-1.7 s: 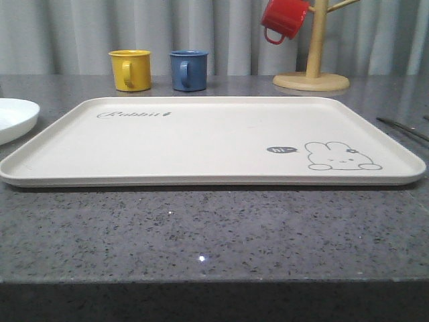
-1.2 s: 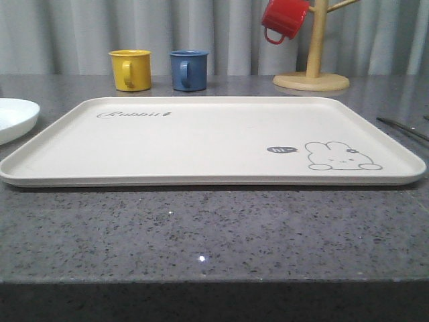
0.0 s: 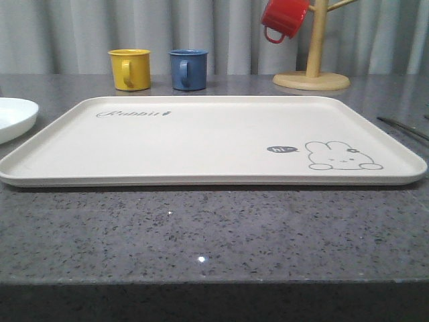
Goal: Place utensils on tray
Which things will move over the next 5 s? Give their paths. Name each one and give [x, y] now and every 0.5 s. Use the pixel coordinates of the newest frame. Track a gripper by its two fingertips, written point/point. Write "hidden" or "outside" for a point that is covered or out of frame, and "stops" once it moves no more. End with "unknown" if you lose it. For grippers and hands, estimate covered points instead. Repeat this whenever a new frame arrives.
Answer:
white plate: [13, 119] [13, 119] [13, 119] [13, 119] [13, 119] [12, 119] [11, 118] [58, 54] [119, 79] [146, 128] [145, 132]
robot's left gripper: outside outside outside outside outside outside/[7, 117] outside outside [186, 74]/[187, 74] [182, 134]/[185, 137] [181, 98]/[199, 111]

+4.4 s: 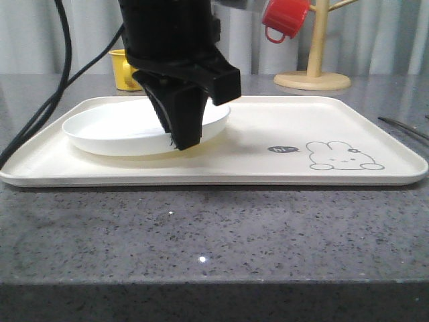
robot's left gripper: [185, 129]/[187, 131] [178, 116]/[196, 129] [125, 3]/[130, 5] outside outside outside outside outside stops

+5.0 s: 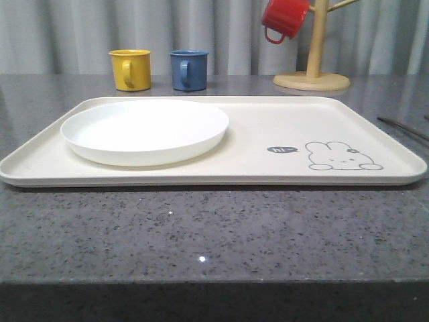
metal fork: [407, 129] [407, 129] [407, 129] [407, 129] [408, 129] [411, 123] [412, 97] [397, 78] [318, 100] [270, 130] [261, 140]
robot's right gripper: outside outside outside [428, 121]/outside outside outside outside outside [293, 81]/[299, 81] [264, 123]/[269, 124] [260, 91]/[278, 93]

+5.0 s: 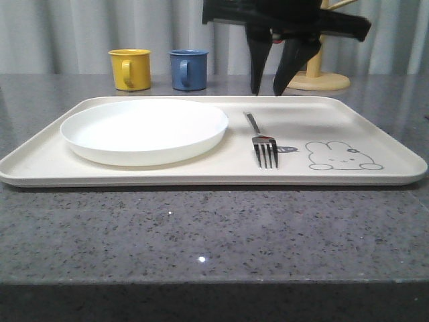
pair of metal chopsticks: [426, 117] [426, 117] [426, 117] hidden hidden [383, 72] [323, 129] [311, 140] stops
robot's right gripper: [260, 93]/[278, 95] [347, 17]/[384, 14] outside outside outside [359, 64]/[371, 66] [303, 126]/[314, 128] [322, 104]/[359, 104] outside outside outside

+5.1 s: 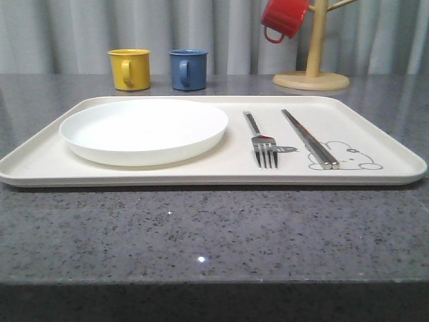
metal spoon: hidden hidden [402, 88] [371, 135] [364, 144] stops
robot's right gripper: outside outside [387, 77]/[394, 78] [345, 106]/[351, 107] [332, 117]/[355, 121] outside outside outside outside outside outside

